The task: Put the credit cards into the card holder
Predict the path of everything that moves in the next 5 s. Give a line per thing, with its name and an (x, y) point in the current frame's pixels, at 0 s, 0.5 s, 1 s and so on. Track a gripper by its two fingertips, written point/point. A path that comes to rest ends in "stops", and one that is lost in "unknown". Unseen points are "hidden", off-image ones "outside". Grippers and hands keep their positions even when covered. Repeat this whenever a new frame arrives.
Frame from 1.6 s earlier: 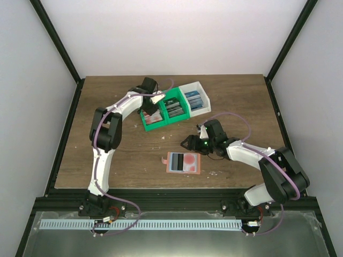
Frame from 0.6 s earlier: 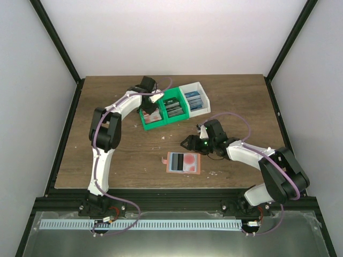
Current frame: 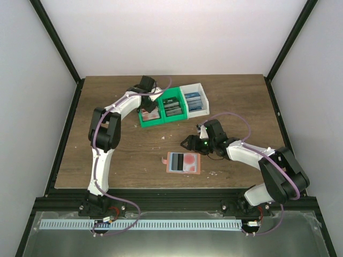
green and white card bins: (174, 105) (174, 105) (174, 105) (174, 105) (174, 105) (176, 108) (179, 112) (181, 116) stops
red credit card with black stripe: (150, 112) (150, 112) (150, 112) (150, 112) (150, 112) (154, 120) (160, 126) (166, 132) stops
robot's left gripper: (148, 104)/(149, 105) (146, 99)/(148, 100) (146, 104)/(150, 107) (146, 103)/(148, 105) (149, 104)/(152, 106) (157, 120)/(159, 122) (171, 135)/(174, 139) (167, 123)/(173, 128) (159, 124)/(164, 128) (156, 124)/(162, 127) (156, 125)/(161, 128)
robot's right gripper: (181, 144)/(190, 147) (181, 144)/(190, 148) (181, 144)/(190, 148) (181, 144)/(190, 148) (176, 134)/(186, 136) (177, 135)/(186, 137) (181, 134)/(191, 139) (175, 138)/(184, 142) stops

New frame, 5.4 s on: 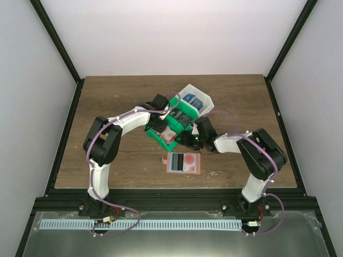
red credit card with black stripe: (166, 133) (165, 133) (163, 132) (161, 131) (160, 130) (160, 130) (160, 130) (160, 130) (160, 129) hidden (171, 121)
robot's left gripper: (156, 124)/(162, 128) (156, 124)/(159, 126) (156, 123)/(158, 125) (156, 122)/(157, 123) (153, 116)/(154, 117) (151, 116)/(153, 117) (151, 116)/(153, 117) (148, 119)/(151, 121) (153, 119)/(153, 119) (154, 105)/(154, 105) (169, 122)/(169, 122)
robot's right gripper: (174, 139)/(183, 143) (175, 140)/(183, 143) (171, 138)/(179, 141) (167, 138)/(175, 142) (168, 136)/(176, 140) (168, 136)/(176, 140) (167, 136)/(176, 140) (167, 136)/(176, 140) (167, 136)/(176, 140) (167, 129)/(177, 132) (175, 135)/(178, 133)

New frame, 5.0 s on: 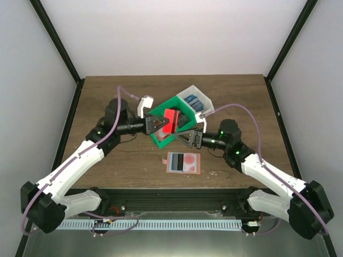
red credit card with black stripe: (171, 121) (172, 125) (172, 137) (176, 159) (177, 163) (178, 162) (179, 162) (179, 163) stops
robot's left gripper: (169, 121)/(169, 121) (170, 129)/(170, 129) (168, 134)/(168, 134) (174, 159)/(174, 159) (177, 163)/(177, 163) (178, 162)/(178, 162) (177, 160)/(177, 160) (180, 163)/(180, 163) (180, 162)/(180, 162) (180, 161)/(180, 161) (181, 164)/(181, 164)
robot's right gripper: (175, 135)/(179, 133) (175, 137)/(175, 136) (176, 140)/(176, 140) (189, 152)/(196, 154) (191, 163)/(201, 164) (191, 162)/(199, 162) stops

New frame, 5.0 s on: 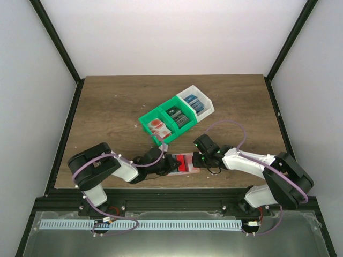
red credit card with black stripe: (182, 163) (182, 163) (183, 163) (184, 163) (186, 163) (190, 163) (191, 160) (191, 160) (191, 160) hidden hidden
robot's left gripper: (181, 164)/(181, 164) (183, 163)/(183, 163) (179, 163)/(183, 161) (175, 163)/(182, 161) (181, 164)/(185, 163) (184, 163)/(189, 162) (185, 158)/(189, 157) (179, 153)/(185, 152) (159, 157)/(167, 156) (159, 163)/(163, 163) (160, 164)/(164, 164)
robot's right gripper: (192, 162)/(198, 162) (192, 162)/(198, 162) (195, 160)/(202, 160) (194, 159)/(202, 160) (192, 162)/(199, 163) (192, 160)/(199, 161) (192, 160)/(199, 161) (195, 159)/(202, 160) (180, 159)/(190, 159) (165, 168)/(176, 165) (169, 166)/(178, 164)

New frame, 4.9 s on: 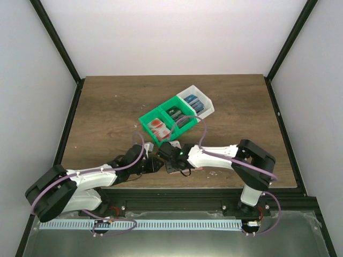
robot's left gripper: (160, 164)/(164, 164) (160, 167)/(166, 166) (163, 166)/(169, 165) (162, 162)/(164, 161) (161, 160)/(162, 160) (161, 160)/(162, 160) (161, 160)/(162, 160) (161, 160)/(162, 160) (161, 160)/(162, 160) (158, 160)/(161, 159) (157, 146)/(167, 146)
robot's right gripper: (169, 166)/(178, 164) (173, 165)/(182, 163) (170, 165)/(181, 162) (171, 165)/(181, 162) (176, 163)/(186, 162) (182, 160)/(193, 159) (187, 161)/(196, 161) (183, 162)/(188, 161) (186, 161)/(193, 161) (197, 155)/(209, 157) (191, 144)/(201, 146)

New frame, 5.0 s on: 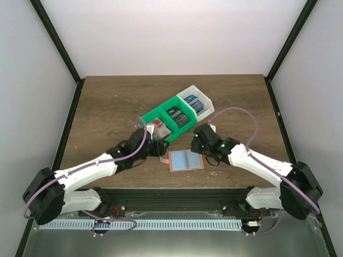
robot's left gripper: (159, 143)/(169, 143) (180, 117)/(190, 121) (159, 118)/(166, 121) (153, 121)/(159, 125) (152, 120)/(157, 123) (153, 119)/(158, 123) (153, 120)/(158, 124) (154, 121)/(157, 123) (153, 117)/(155, 120) stops
robot's right gripper: (192, 143)/(202, 145) (202, 134)/(211, 137) (198, 139)/(206, 142) stops

